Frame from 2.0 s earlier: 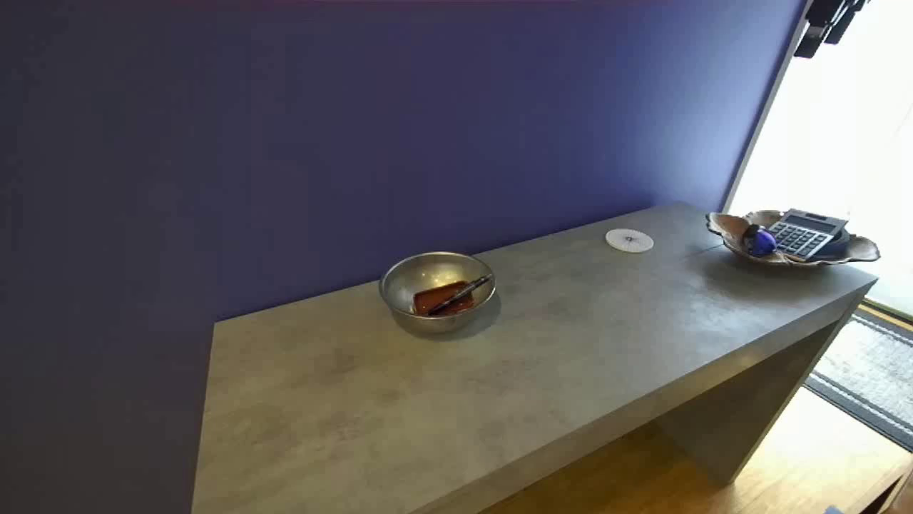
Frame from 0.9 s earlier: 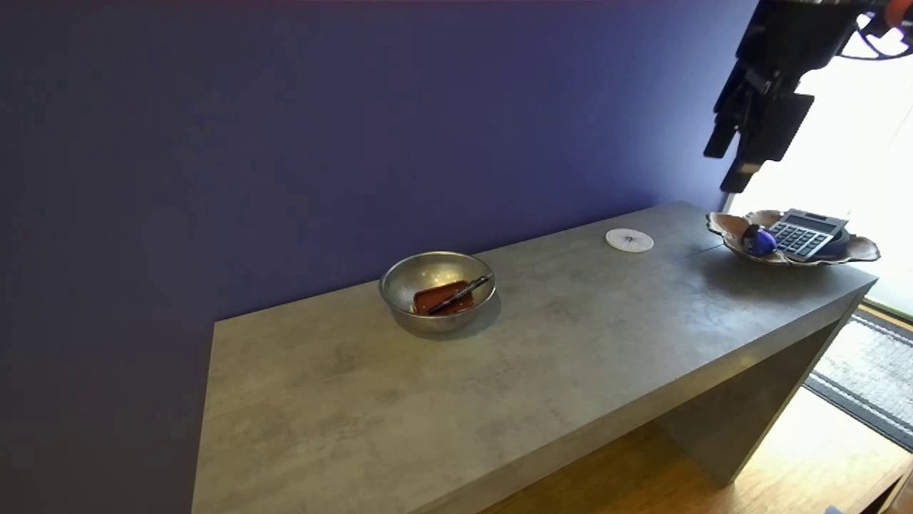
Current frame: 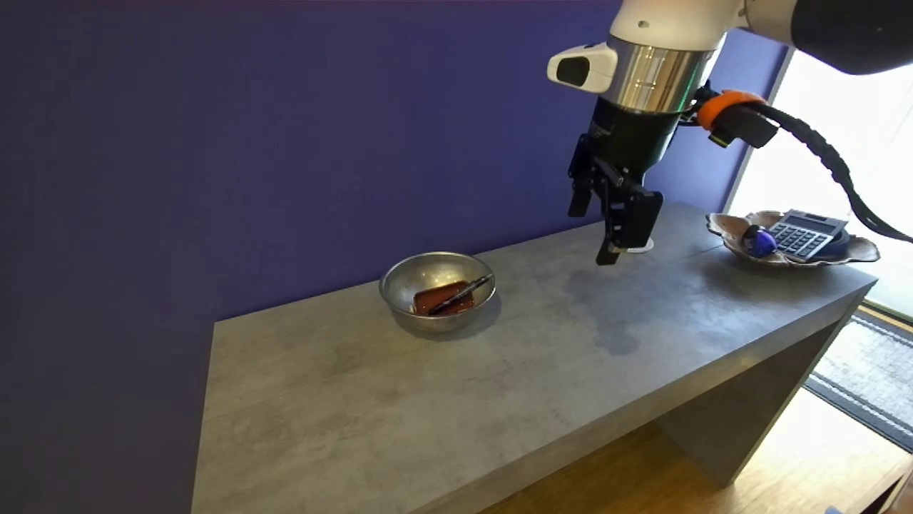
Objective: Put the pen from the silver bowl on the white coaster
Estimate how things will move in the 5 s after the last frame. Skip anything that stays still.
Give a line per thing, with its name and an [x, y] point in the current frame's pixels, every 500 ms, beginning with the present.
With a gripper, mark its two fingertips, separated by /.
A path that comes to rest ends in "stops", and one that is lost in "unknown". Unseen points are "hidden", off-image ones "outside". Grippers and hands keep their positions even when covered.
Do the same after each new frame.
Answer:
dark pen: [459, 296] [459, 296] [459, 296] [459, 296] [459, 296] [459, 289] [455, 258] [451, 226] [480, 187] [518, 175] [562, 191]
gripper: [575, 215]/[601, 259] [528, 241]/[551, 283] [467, 235]/[480, 272] [463, 236]/[473, 272] [468, 247]/[477, 277] [476, 274]/[482, 293] [478, 285]/[481, 292] [462, 245]/[463, 251] [514, 170]/[514, 175] [534, 167]/[534, 172] [589, 185]/[593, 189]

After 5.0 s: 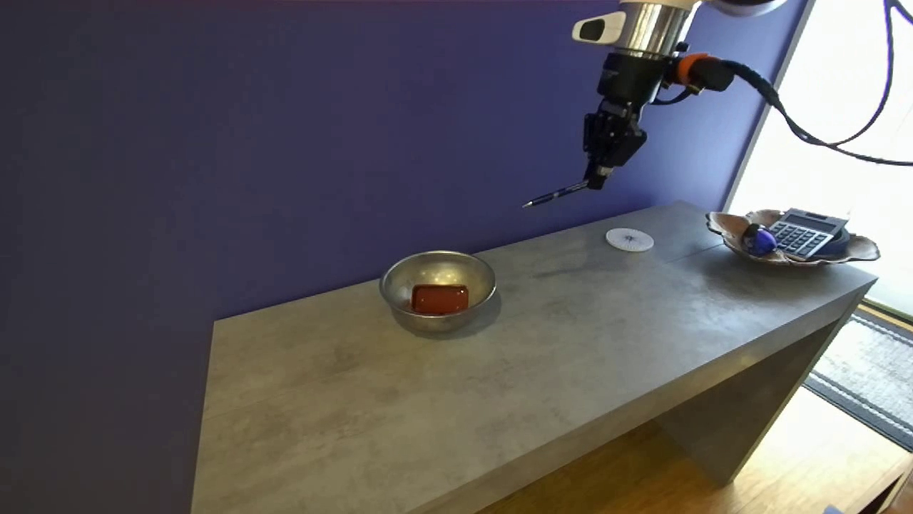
dark pen: [562, 191] [588, 184] [611, 167] [675, 180] [668, 187] [655, 194] [642, 202] [629, 216] [628, 225] [628, 234] [629, 235]
gripper: [589, 185]/[593, 189] [612, 181]/[617, 184] [633, 165]/[636, 168] [704, 178]/[708, 179] [687, 178]/[691, 180] [668, 195]/[672, 199] [659, 201]/[663, 205] [644, 215]/[648, 219] [649, 234]/[653, 238] stops

